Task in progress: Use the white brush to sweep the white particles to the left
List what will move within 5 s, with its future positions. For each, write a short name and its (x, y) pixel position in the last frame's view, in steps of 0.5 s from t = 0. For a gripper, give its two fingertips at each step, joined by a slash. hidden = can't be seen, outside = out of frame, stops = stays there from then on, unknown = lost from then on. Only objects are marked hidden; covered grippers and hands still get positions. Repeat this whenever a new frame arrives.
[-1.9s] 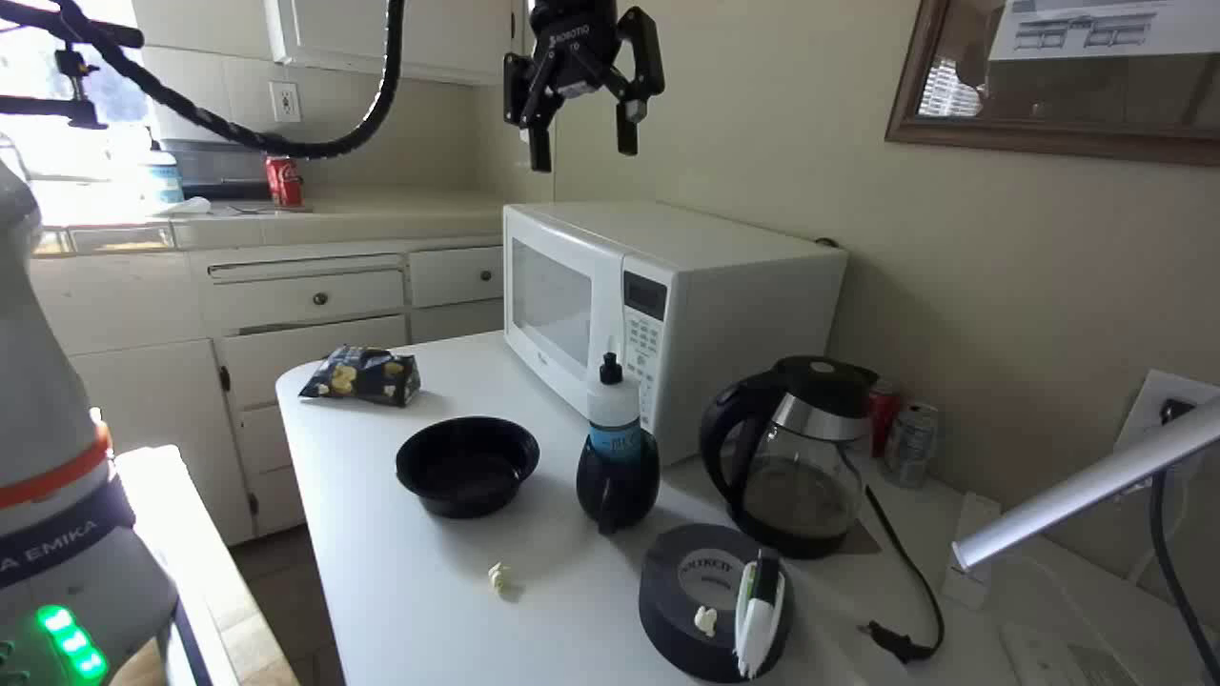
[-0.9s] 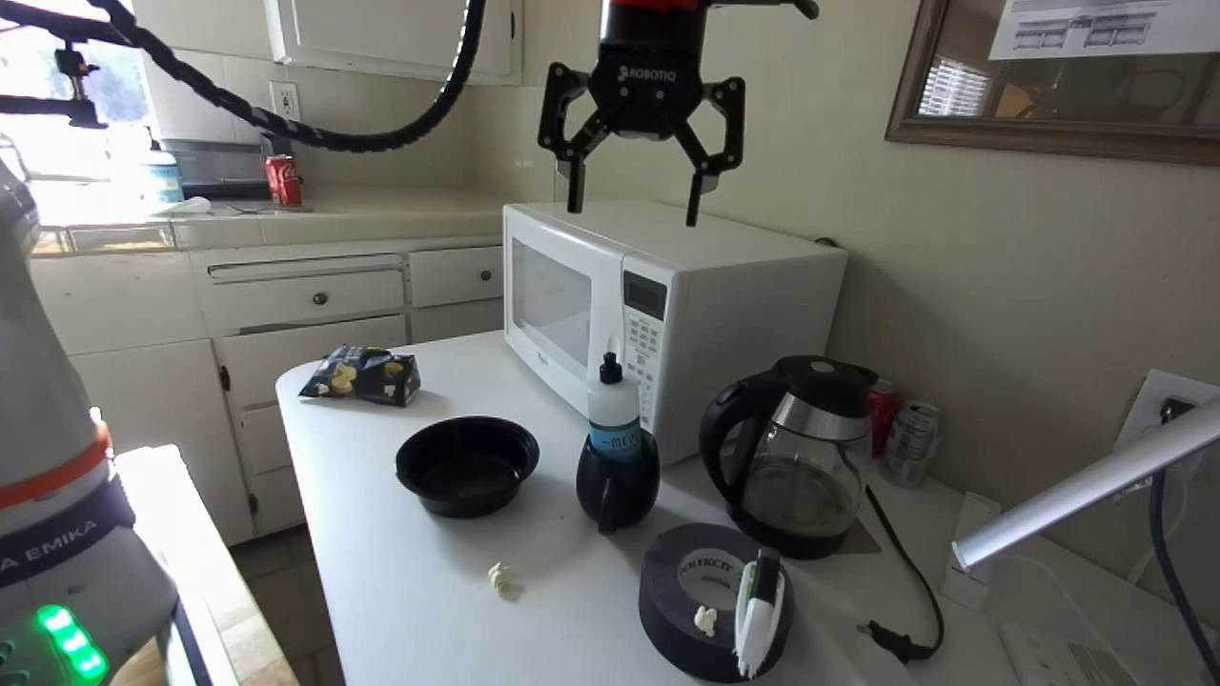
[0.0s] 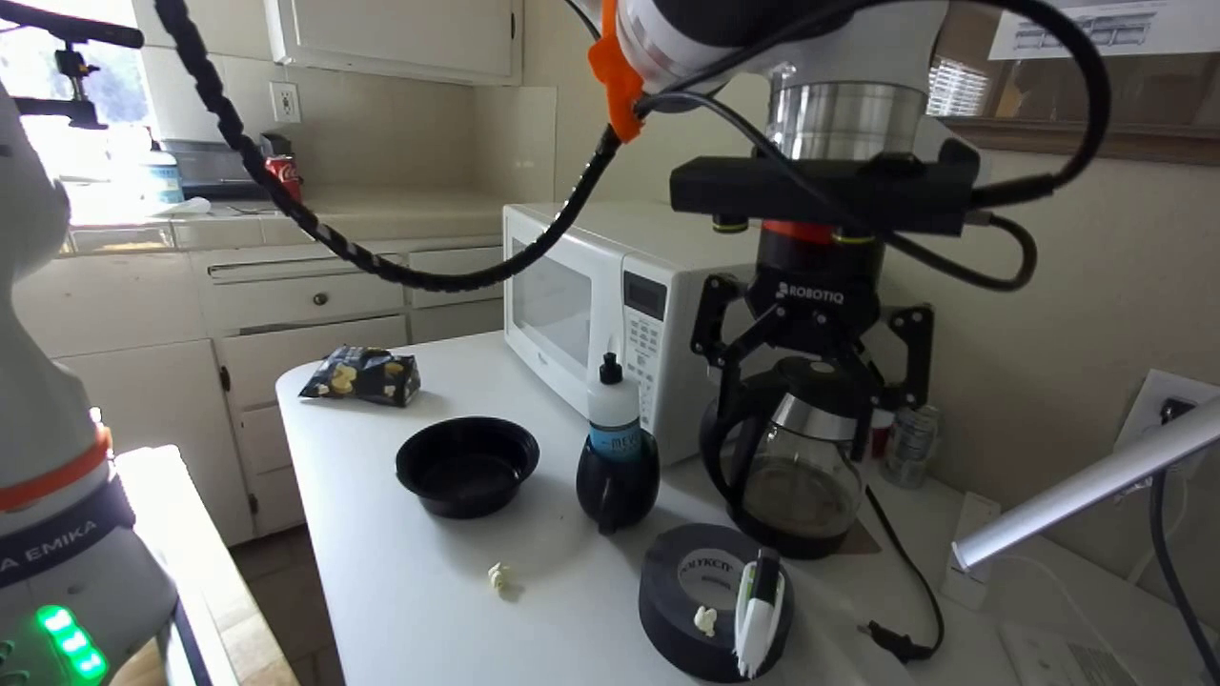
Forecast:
gripper: (851, 452)/(729, 416) (868, 515)/(748, 464) (848, 552)/(725, 497) (829, 650)/(706, 579) (833, 637)/(712, 569) (856, 637)/(740, 584) (811, 667)/(722, 625) (802, 668)/(722, 634) (787, 658)/(722, 633) (792, 665)/(727, 645) (769, 663)/(713, 646)

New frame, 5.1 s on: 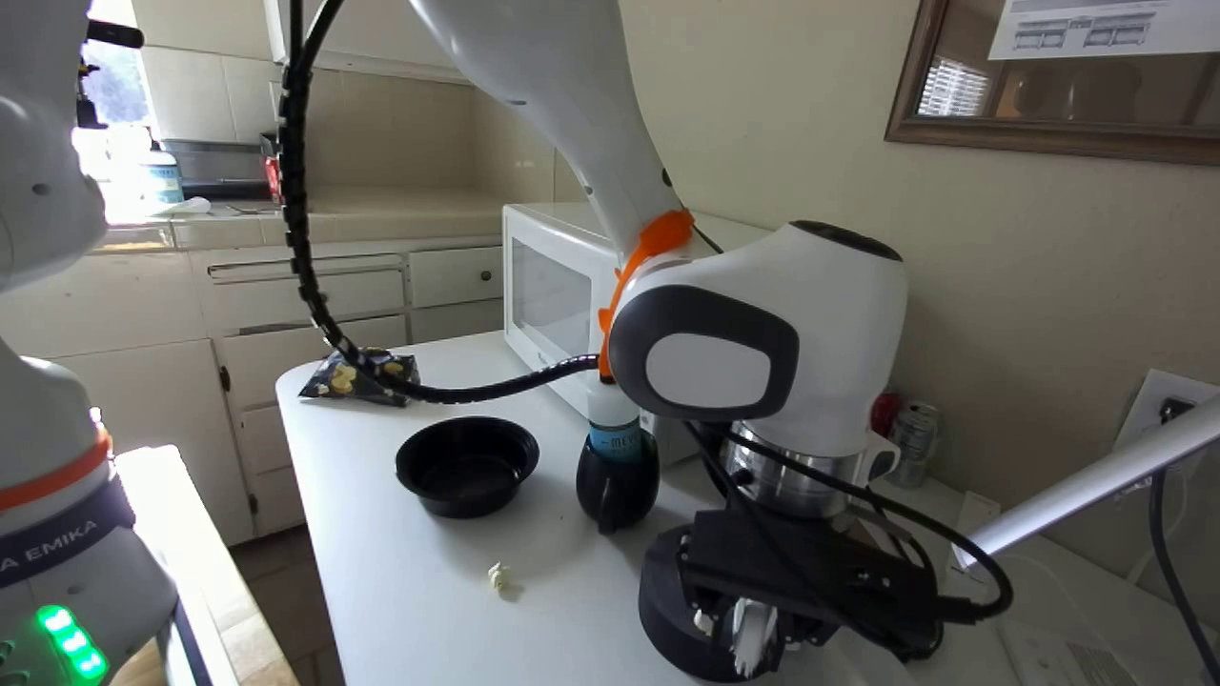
white and green brush: (757, 614) (759, 614) (759, 614) (749, 623) (737, 636) (709, 657) hidden hidden hidden hidden hidden
white popcorn piece: (705, 619) (705, 619) (705, 619) (703, 623) (700, 628) hidden hidden hidden hidden (600, 614) (600, 614)
gripper: (769, 659)/(715, 643) (776, 640)/(724, 626) (776, 642)/(728, 629) (769, 645)/(741, 637) (771, 652)/(742, 643) (721, 674)/(692, 668) (670, 657)/(642, 654) outside outside outside outside

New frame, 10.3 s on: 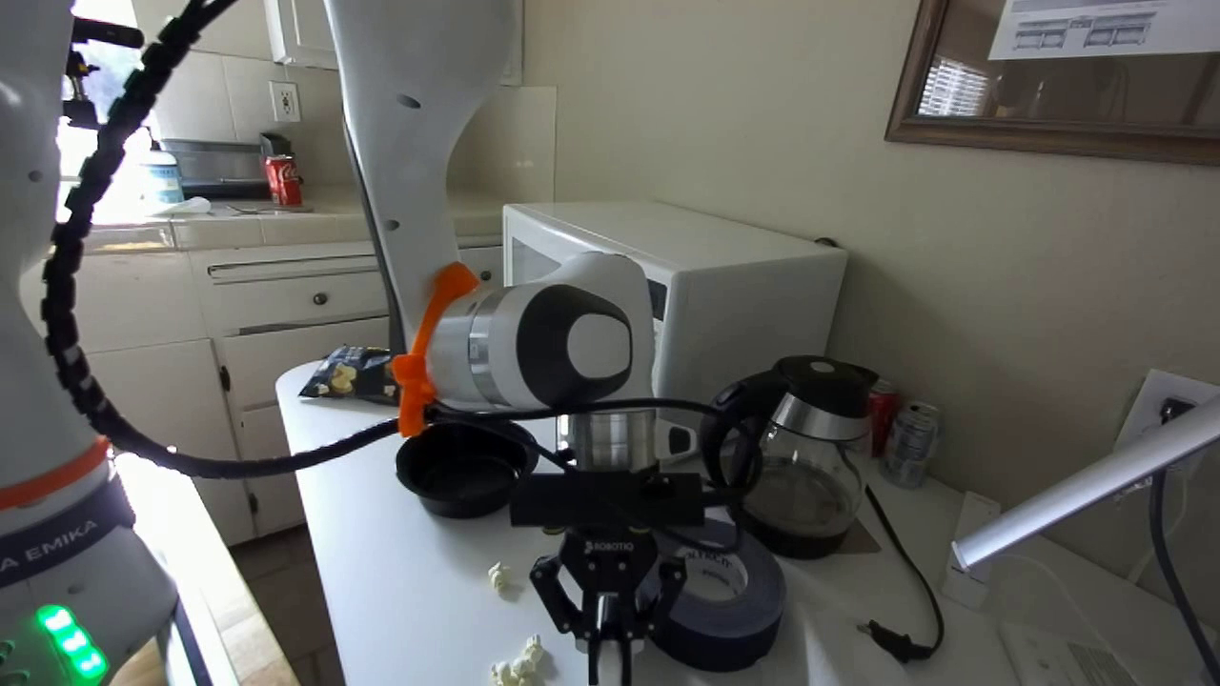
white and green brush: (610, 652) (543, 632) (490, 629) hidden hidden hidden hidden hidden hidden hidden hidden
cluster of white popcorn: (517, 667) (508, 673) (461, 676) (460, 676) (458, 675) (457, 675) hidden hidden (465, 663) hidden (465, 663)
gripper: (626, 674)/(599, 674) (557, 656)/(531, 656) (507, 649)/(481, 648) (547, 629)/(521, 627) outside outside outside outside outside outside outside

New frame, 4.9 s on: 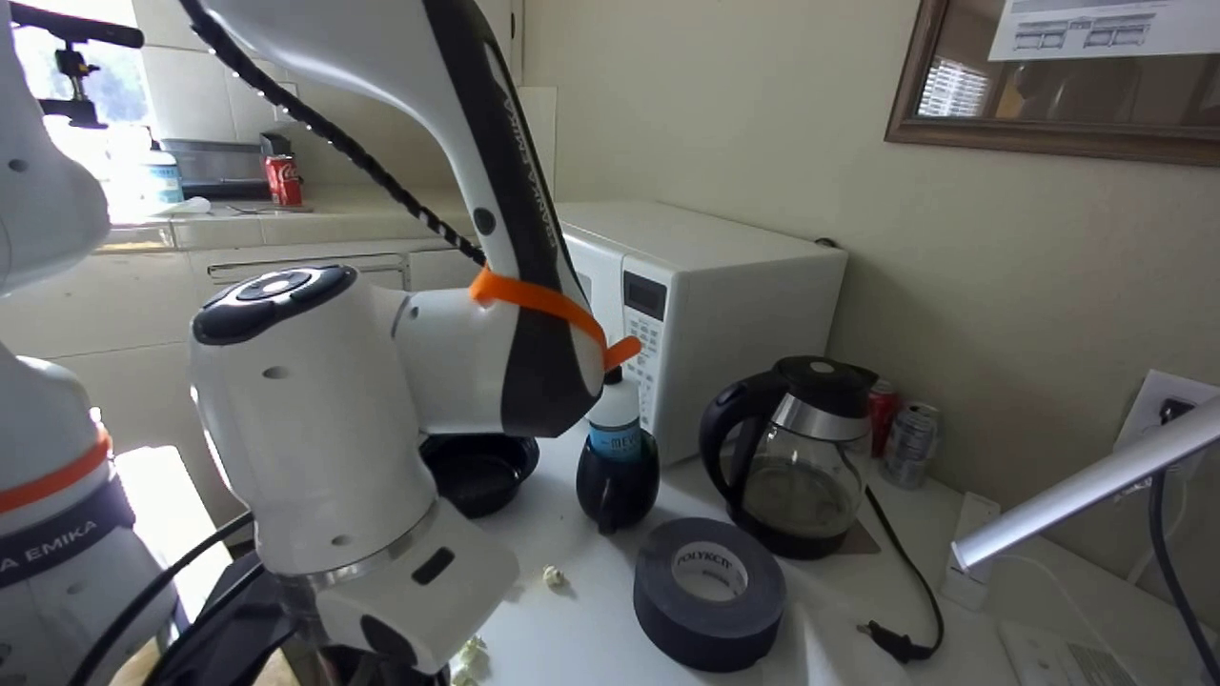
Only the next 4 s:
white and green brush: hidden (484, 680) (489, 672) (481, 680) (499, 674) (526, 636) (530, 593) (537, 653) (538, 676)
gripper: outside outside outside outside outside outside/(478, 674) (499, 646)/(488, 628) outside outside

